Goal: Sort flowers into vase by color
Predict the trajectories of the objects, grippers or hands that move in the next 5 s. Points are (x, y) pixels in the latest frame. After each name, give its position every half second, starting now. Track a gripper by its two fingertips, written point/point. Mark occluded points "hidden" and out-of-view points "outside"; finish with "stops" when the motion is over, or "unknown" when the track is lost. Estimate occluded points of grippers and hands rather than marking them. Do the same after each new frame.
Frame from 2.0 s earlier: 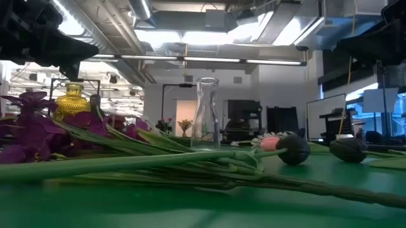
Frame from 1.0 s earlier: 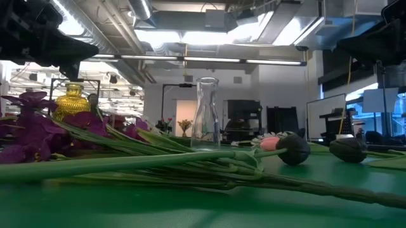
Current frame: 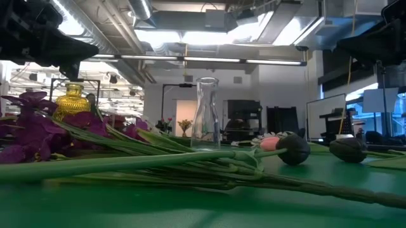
robot's left gripper: (104, 53)/(104, 53) (104, 53)/(104, 53) (104, 53)/(104, 53) (104, 53)/(104, 53) (104, 53)/(104, 53) (104, 52)/(104, 52) (105, 37)/(105, 37) (106, 14)/(106, 14) (132, 35)/(132, 35) (130, 60)/(130, 60) (118, 98)/(123, 97)

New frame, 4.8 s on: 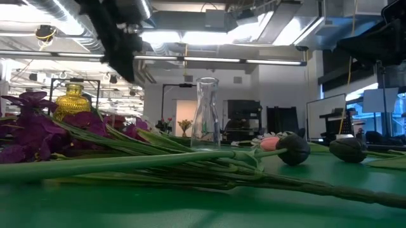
robot's left gripper: (127, 79)/(130, 79) (116, 111)/(122, 110) (111, 126)/(117, 126) (108, 133)/(113, 133) (105, 133)/(108, 134) (109, 128)/(110, 128) (125, 73)/(125, 73) (115, 2)/(116, 2) outside (92, 10)/(92, 10) (101, 25)/(101, 25)

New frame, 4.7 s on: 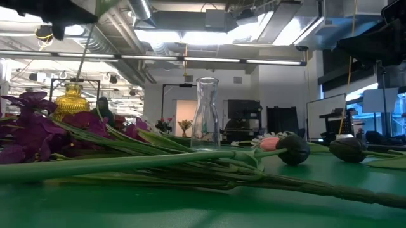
pink tulip with green leaves: (95, 24) (96, 27) (98, 34) (100, 44) stops
robot's left gripper: (97, 22)/(97, 22) (101, 25)/(101, 25) (99, 30)/(98, 24) outside (39, 25)/(36, 10) (48, 14)/outside (58, 15)/(55, 3) (45, 14)/(56, 10) outside outside outside

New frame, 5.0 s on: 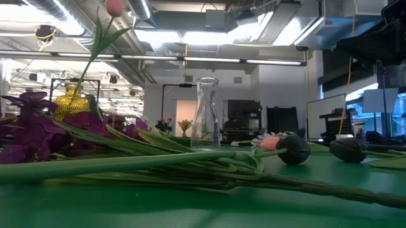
purple flower bunch: (18, 128) (18, 128) (18, 128) (18, 128) (18, 128) (18, 128) (18, 128) (18, 128) (18, 127) (18, 127) (29, 113)
robot's left gripper: outside outside outside outside (92, 3)/(92, 3) (56, 9)/(56, 9) outside outside outside outside outside

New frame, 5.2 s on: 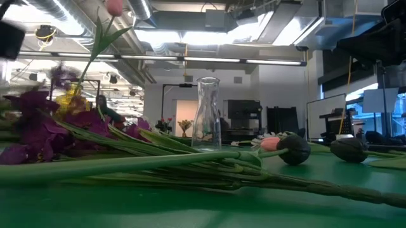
purple flower bunch: (35, 106) (145, 8) (91, 16) hidden (221, 22) (214, 23) (210, 28) (205, 36) (202, 40) (198, 44) (196, 47)
robot's left gripper: outside (80, 6)/(80, 5) outside outside outside (216, 0)/outside (209, 18)/(209, 17) (206, 33)/(210, 29) (201, 25)/(212, 15) (192, 44)/(204, 37) (192, 44)/(204, 37)
robot's right gripper: (319, 45)/(318, 46) (319, 45)/(318, 46) (319, 45)/(318, 46) (319, 45)/(318, 46) (319, 45)/(318, 46) (319, 45)/(318, 46) (319, 45)/(318, 46) (319, 45)/(318, 46) (319, 45)/(318, 46) (319, 45)/(318, 46) (317, 16)/(316, 17)

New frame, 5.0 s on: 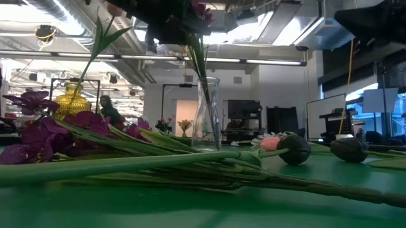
pink tulip with green leaves: (100, 44) (94, 41) (89, 38) (76, 34) (67, 32) (72, 32) stops
robot's left gripper: (192, 44)/(204, 37) (181, 50)/(192, 49) (161, 18)/(169, 7) outside outside outside (77, 2)/outside (73, 32)/(81, 20) (82, 7)/outside outside outside
robot's right gripper: (317, 16)/(316, 17) (309, 29)/(308, 32) (304, 14)/(303, 21) (260, 34)/(261, 38) (270, 8)/(270, 15) (271, 16)/(271, 23) (263, 40)/(265, 43) (256, 53)/(259, 55) (256, 54)/(259, 57) (256, 53)/(259, 57) (262, 62)/(264, 66)

